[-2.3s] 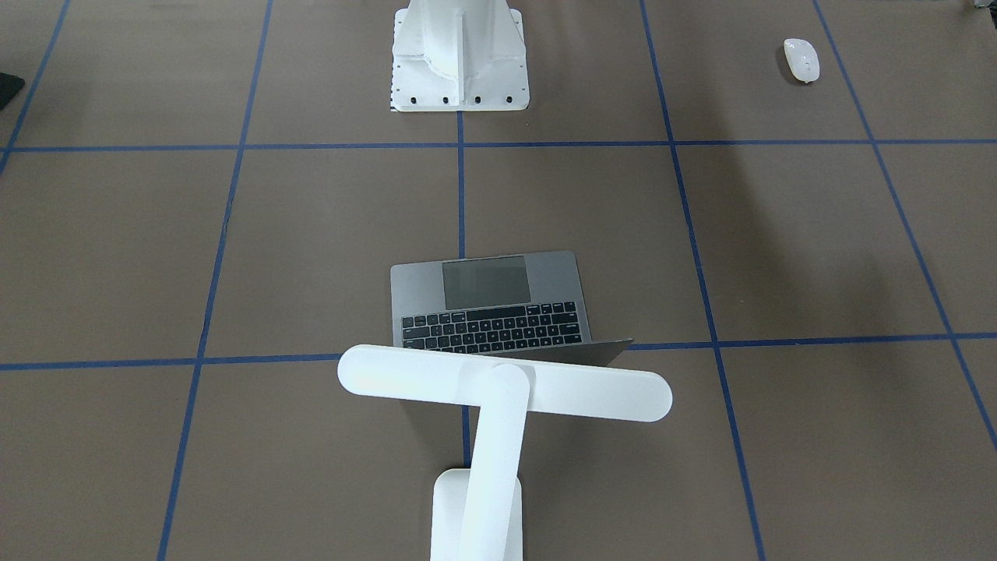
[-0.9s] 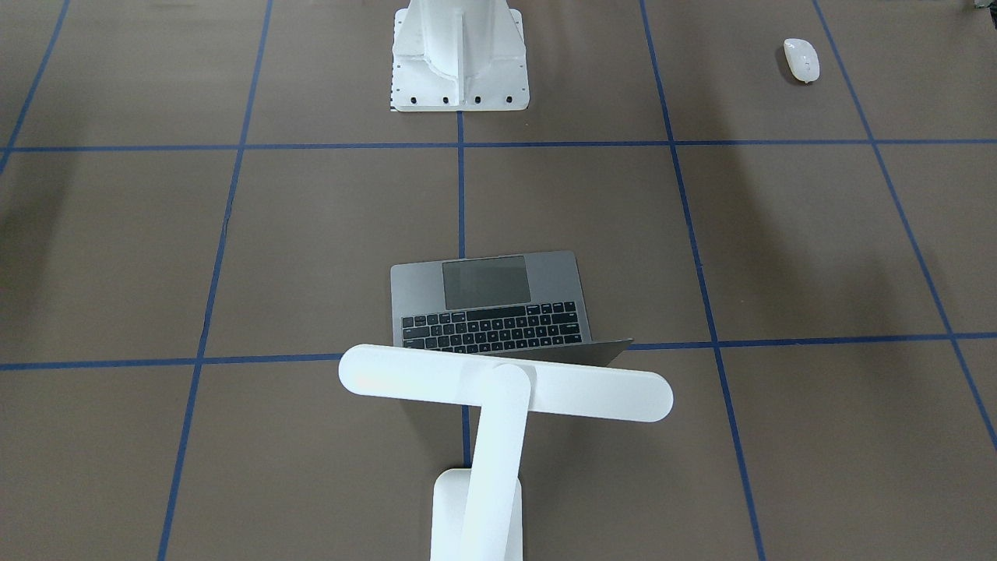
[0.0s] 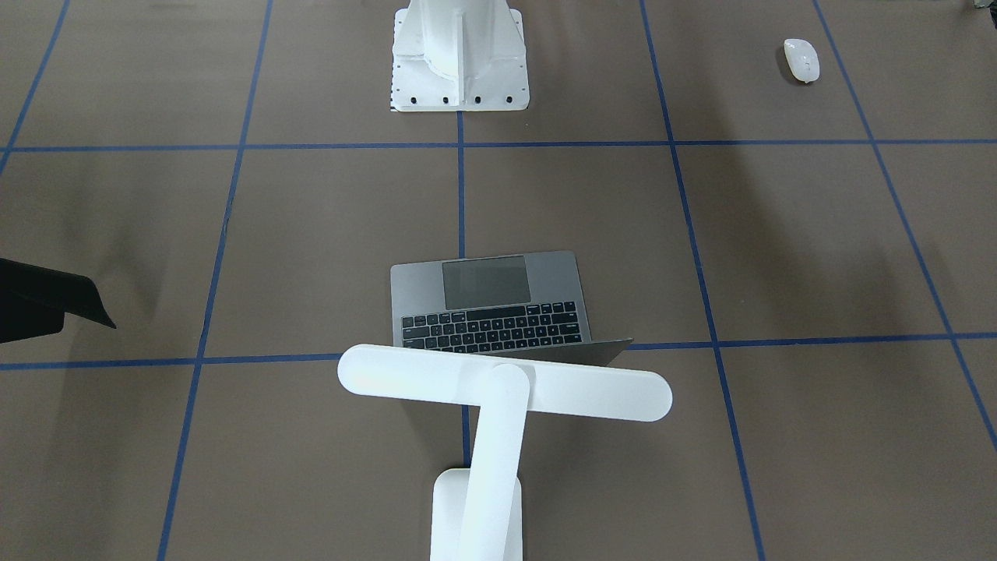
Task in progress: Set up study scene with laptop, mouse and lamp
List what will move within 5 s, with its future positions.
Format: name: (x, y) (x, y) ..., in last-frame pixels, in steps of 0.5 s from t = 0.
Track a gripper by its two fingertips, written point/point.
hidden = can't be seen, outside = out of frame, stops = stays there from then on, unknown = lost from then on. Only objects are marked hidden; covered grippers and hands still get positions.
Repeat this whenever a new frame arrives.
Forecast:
black mouse pad: (34, 299) (119, 284) (204, 269) (253, 271) (275, 288) (296, 305) (301, 307) stops
robot's right gripper: outside (142, 274)/(142, 274) (224, 250)/(224, 250) (253, 250)/(253, 250) (262, 280)/(262, 280) (271, 330)/(271, 330) (300, 342)/(300, 342) (304, 346)/(304, 346) (296, 353)/(295, 341) (300, 366)/(292, 322) (309, 367)/(292, 318)

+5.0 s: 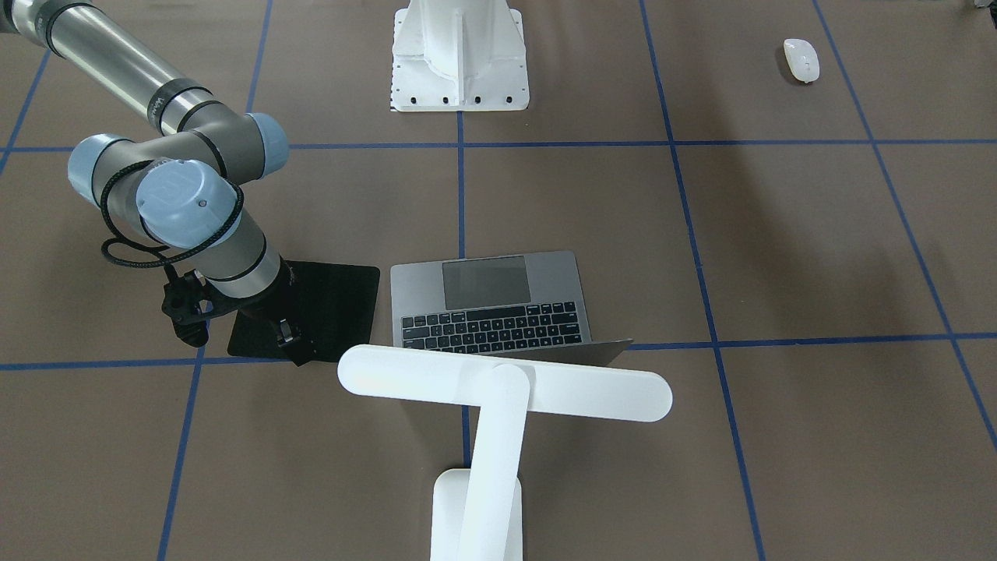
robot's left gripper: outside outside outside outside outside outside outside outside outside outside/(970, 45) (987, 27)/(944, 26)
robot's right gripper: (310, 366)/(292, 318) (306, 368)/(259, 346) (199, 375)/(134, 379) (69, 349)/outside (19, 338)/outside (16, 348)/outside (20, 365)/outside (28, 364)/outside (21, 349)/outside stops

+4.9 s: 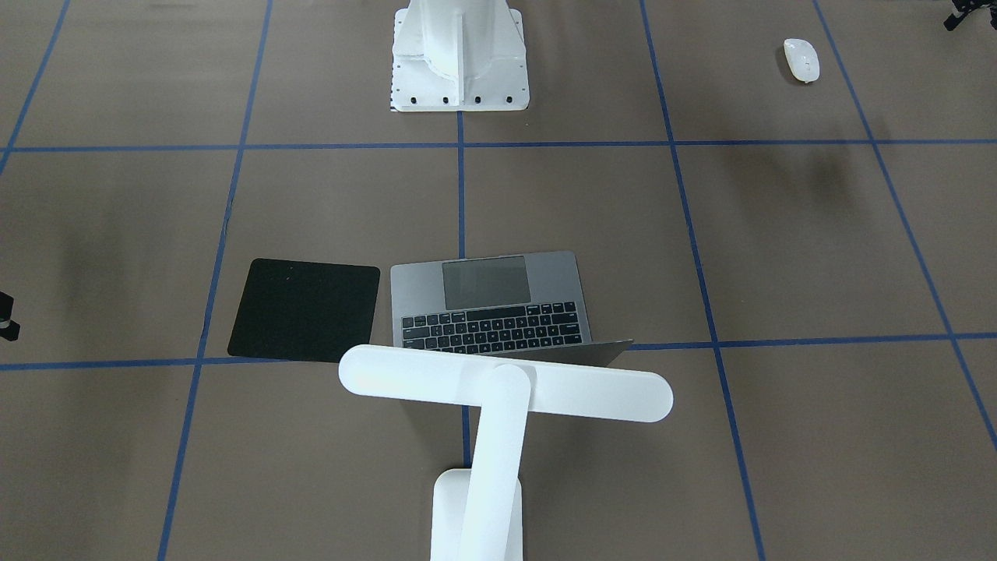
robot's left gripper: (994, 27)/(950, 27) (974, 40)/(933, 35) (949, 77)/(904, 77) (911, 80)/(867, 82) (873, 75)/(829, 76) (850, 64)/(806, 62) (823, 57)/(779, 55) (833, 55)/(790, 54) (837, 59)/(794, 57) (838, 60)/(796, 57) (820, 55)/(780, 54)

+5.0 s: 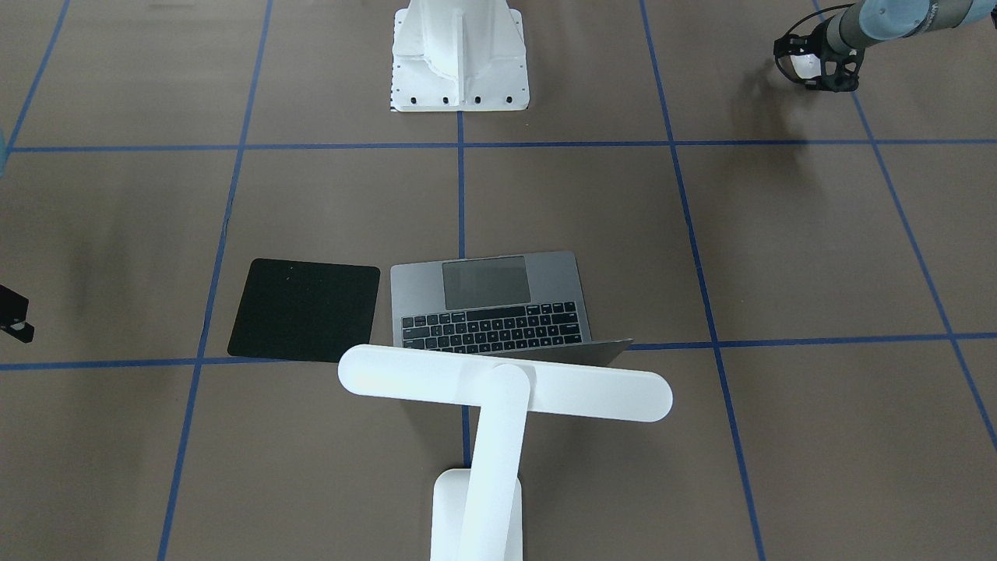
white computer mouse: (805, 61) (807, 58) (809, 56) (807, 56) (797, 60) (788, 65) (774, 73) (755, 84) (731, 95) (690, 118) (646, 142)
robot's left gripper: (820, 55)/(780, 53) (817, 52)/(780, 50) (816, 50)/(787, 49) (821, 44)/(795, 43) (813, 37)/(787, 36) (800, 48)/(774, 47) (778, 69)/(754, 67) (762, 79)/(739, 75) (736, 91)/(712, 87) (703, 112)/(679, 108) (662, 141)/(635, 138)

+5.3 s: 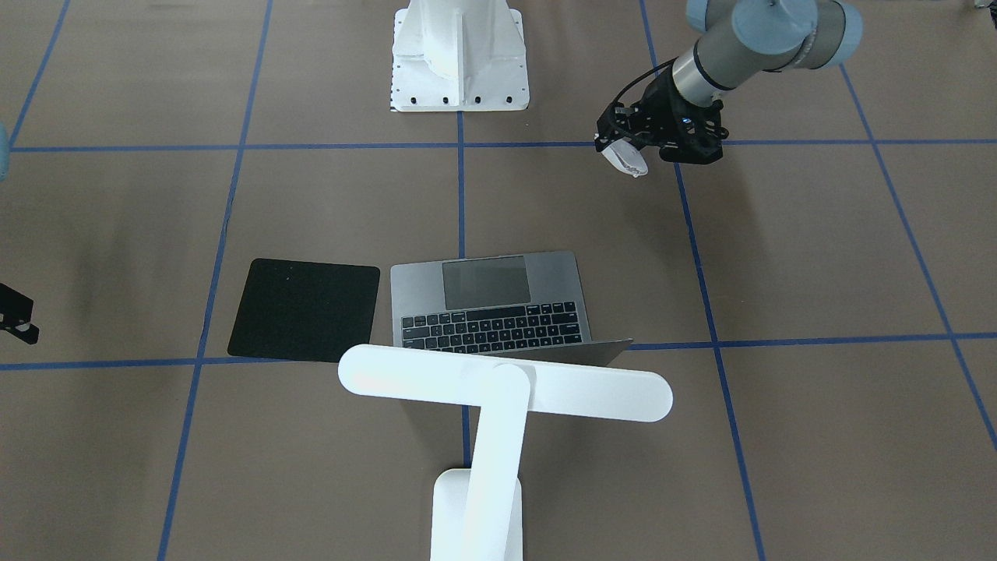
white computer mouse: (622, 156) (544, 164) (469, 175) (405, 210) (350, 242) (329, 258) (329, 262) (329, 267) (329, 271) stops
robot's left gripper: (628, 151)/(598, 148) (560, 147)/(526, 145) (483, 167)/(445, 167) (404, 204)/(365, 207) (366, 228)/(327, 232) (350, 248)/(310, 253) (355, 267)/(317, 271) stops
robot's right gripper: (37, 350)/outside (36, 351)/outside (37, 351)/outside (38, 351)/outside (40, 350)/outside (48, 349)/outside (56, 349)/outside stops

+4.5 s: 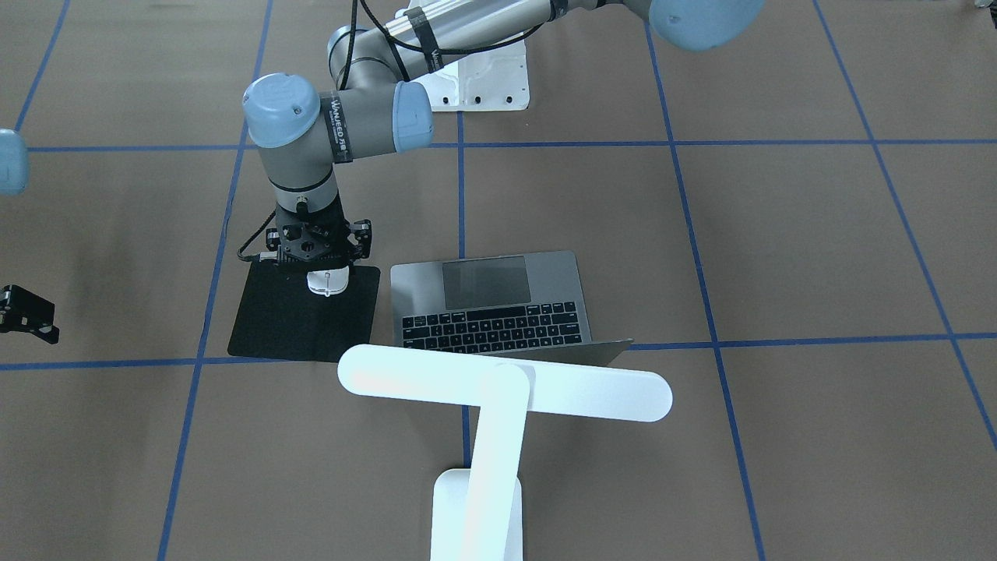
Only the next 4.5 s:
robot's left gripper: (351, 272)/(313, 276) (351, 272)/(312, 276) (351, 272)/(310, 275) (347, 270)/(306, 274) (337, 254)/(280, 255) (390, 201)/(328, 197) (601, 174)/(538, 161) (851, 213)/(782, 192) outside/(991, 206) outside
robot's right gripper: (57, 349)/outside (57, 349)/outside (56, 350)/outside (56, 350)/outside (57, 350)/outside (56, 350)/outside (46, 349)/outside outside outside outside

